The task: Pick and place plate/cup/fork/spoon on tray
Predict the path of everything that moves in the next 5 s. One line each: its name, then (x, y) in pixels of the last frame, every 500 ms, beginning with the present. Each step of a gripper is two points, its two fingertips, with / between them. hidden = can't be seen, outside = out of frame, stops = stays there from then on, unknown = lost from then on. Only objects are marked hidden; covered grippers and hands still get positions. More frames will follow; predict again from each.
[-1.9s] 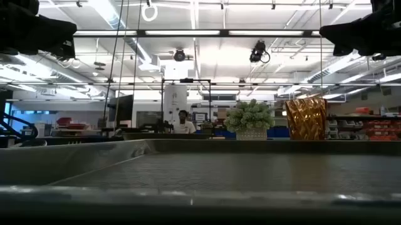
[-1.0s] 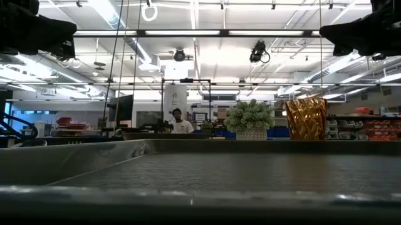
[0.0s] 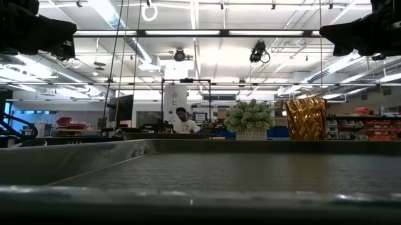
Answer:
amber textured cup: (306, 121) (306, 121) (306, 121) (306, 121) (306, 121) (306, 121) (306, 121) (306, 121) (306, 121) (301, 121) (287, 120)
robot's left gripper: (75, 29)/(73, 27) (75, 29)/(72, 27) outside outside (103, 30)/(103, 28) (121, 48)/(122, 45) (149, 48)/(150, 46) (196, 59)/(197, 57) (238, 77)/(241, 73) (249, 89)/(251, 85) (265, 75)/(265, 75)
robot's right gripper: (320, 33)/(320, 33) (320, 33)/(319, 33) (320, 33)/(319, 33) (320, 17)/(319, 18) (309, 24)/(309, 25) (300, 49)/(300, 49) (298, 49)/(298, 50) (305, 71)/(305, 71) (310, 90)/(310, 90) (315, 107)/(315, 107) (303, 111)/(304, 112)

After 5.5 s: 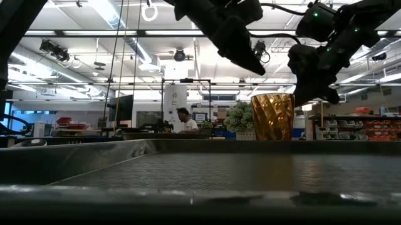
amber textured cup: (273, 119) (273, 119) (273, 119) (270, 112) (270, 97) (315, 78) (357, 84) (356, 106) (369, 110) (374, 112) (379, 114)
robot's left gripper: (264, 75)/(264, 74) (266, 87)/(264, 88) (263, 93)/(261, 95) (259, 102)/(258, 103) (272, 68)/(272, 68) (320, 47)/(321, 46) (358, 57)/(359, 56) (350, 78)/(351, 78) (355, 73)/(359, 72) (361, 66)/(362, 70) (360, 65)/(352, 76)
robot's right gripper: (290, 105)/(290, 106) (297, 114)/(297, 114) (303, 114)/(303, 114) (303, 114)/(303, 114) (308, 114)/(308, 114) (317, 113)/(317, 113) (316, 116)/(317, 116) (311, 114)/(312, 114) stops

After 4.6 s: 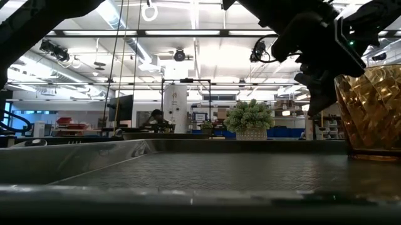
amber textured cup: (375, 112) (380, 114) (393, 115) (393, 116) (389, 116) stops
robot's left gripper: (362, 65)/(360, 71) (361, 64)/(353, 76) (384, 68)/(379, 82) (364, 72)/(360, 84) (314, 75)/(313, 83) (257, 111)/(255, 116) (233, 105)/(233, 107) (211, 94)/(213, 94) (184, 91)/(185, 90) (150, 115)/(156, 111) (124, 125)/(133, 120)
robot's right gripper: (309, 114)/(310, 114) (309, 114)/(309, 114) (308, 114)/(308, 114) (308, 114)/(308, 114) (308, 114)/(308, 114) (299, 106)/(299, 106) (277, 75)/(277, 75) (277, 55)/(277, 55) (277, 47)/(277, 47) (274, 43)/(274, 43) (267, 44)/(267, 44)

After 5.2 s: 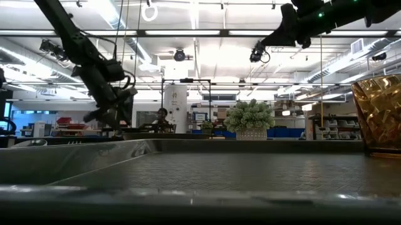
dark round plate: (168, 137) (168, 137) (167, 137) (163, 137) (162, 132) (173, 110) (206, 91) (269, 83) (306, 97) (334, 114) (347, 135)
robot's left gripper: (121, 132)/(131, 127) (125, 140)/(133, 136) (127, 140)/(131, 138) (126, 140)/(127, 140) (134, 132)/(134, 132) (147, 118)/(147, 117) (175, 105)/(175, 105) (210, 98)/(210, 98) (238, 112)/(238, 112) (240, 116)/(241, 116) (241, 127)/(242, 126)
robot's right gripper: (263, 43)/(263, 43) (262, 43)/(262, 43) (262, 44)/(262, 44) (262, 44)/(262, 44) (262, 44)/(262, 44) (264, 45)/(264, 45) (271, 39)/(271, 39) (275, 44)/(275, 44) (281, 41)/(281, 41) (285, 34)/(285, 34) (282, 27)/(282, 27)

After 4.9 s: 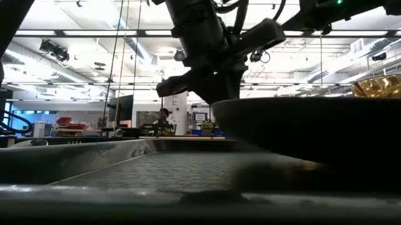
dark round plate: (343, 131) (362, 152) stops
robot's left gripper: (238, 125)/(238, 125) (255, 137)/(260, 135) (249, 132)/(268, 123) (203, 107)/(222, 100) (121, 102)/(138, 102) (84, 95)/(104, 96) (122, 89)/(132, 80) (148, 92)/(168, 85) (98, 119)/(121, 119) (58, 117)/(82, 120) (61, 125)/(85, 129)
robot's right gripper: (282, 28)/(282, 28) (281, 27)/(281, 27) (281, 28)/(281, 28) (281, 29)/(281, 29) (279, 30)/(279, 30) (278, 29)/(278, 29) (277, 26)/(277, 26) (276, 22)/(276, 22) (272, 25)/(272, 25) (272, 23)/(272, 23) (271, 21)/(271, 21)

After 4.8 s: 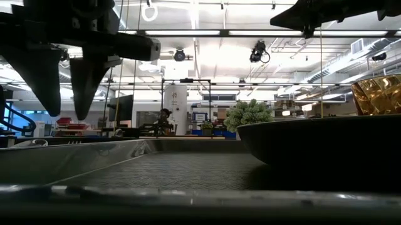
red-handled fork: (51, 149) (51, 149) (51, 149) (51, 149) (51, 149) (59, 149) (59, 149) (57, 144) (68, 137) (99, 127) (136, 129)
robot's left gripper: (56, 115)/(81, 119) (38, 97)/(62, 104) (25, 116)/(48, 122) (52, 147)/(75, 147) (53, 159)/(77, 161) (61, 162)/(67, 162) (66, 160)/(68, 160) (70, 155)/(72, 155) (77, 134)/(80, 134) (107, 126)/(110, 126) (162, 120)/(164, 120)
robot's right gripper: (272, 22)/(272, 23) (271, 18)/(271, 18) (271, 18)/(271, 18) (270, 19)/(270, 19) (269, 20)/(269, 20) (269, 17)/(269, 17) (269, 16)/(269, 16) (269, 17)/(269, 17) (269, 16)/(269, 16) (269, 14)/(269, 15) (269, 13)/(269, 13)

